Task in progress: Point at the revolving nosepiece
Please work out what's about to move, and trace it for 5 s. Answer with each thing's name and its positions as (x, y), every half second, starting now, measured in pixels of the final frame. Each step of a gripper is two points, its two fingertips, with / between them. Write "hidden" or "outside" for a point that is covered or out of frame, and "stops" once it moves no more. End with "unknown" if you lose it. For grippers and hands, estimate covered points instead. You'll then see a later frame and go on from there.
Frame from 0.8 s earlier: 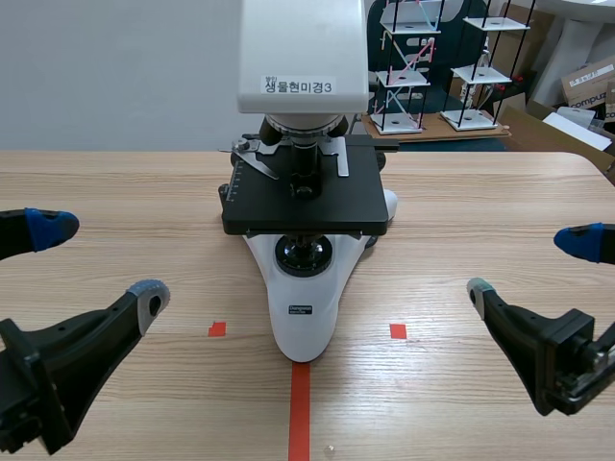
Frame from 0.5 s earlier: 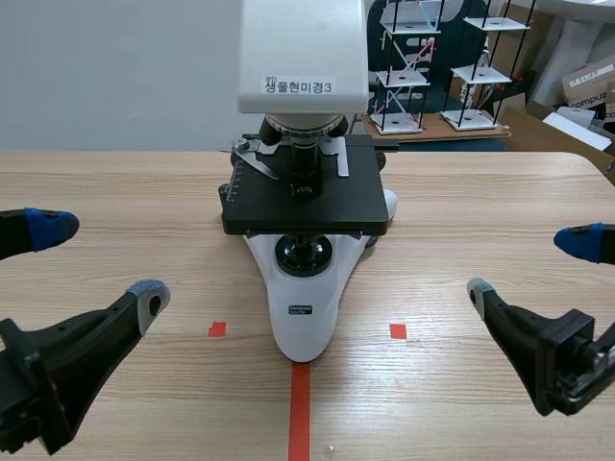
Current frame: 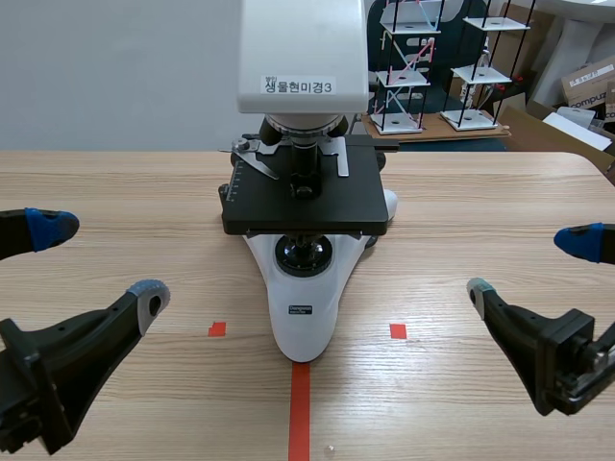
robot's right gripper: (494, 284)/(577, 238) (494, 282)/(577, 237) (553, 209)/(568, 199) (584, 29)/(585, 28) (545, 54)/(546, 53) (450, 70)/(450, 69) (415, 90)/(415, 90) stops

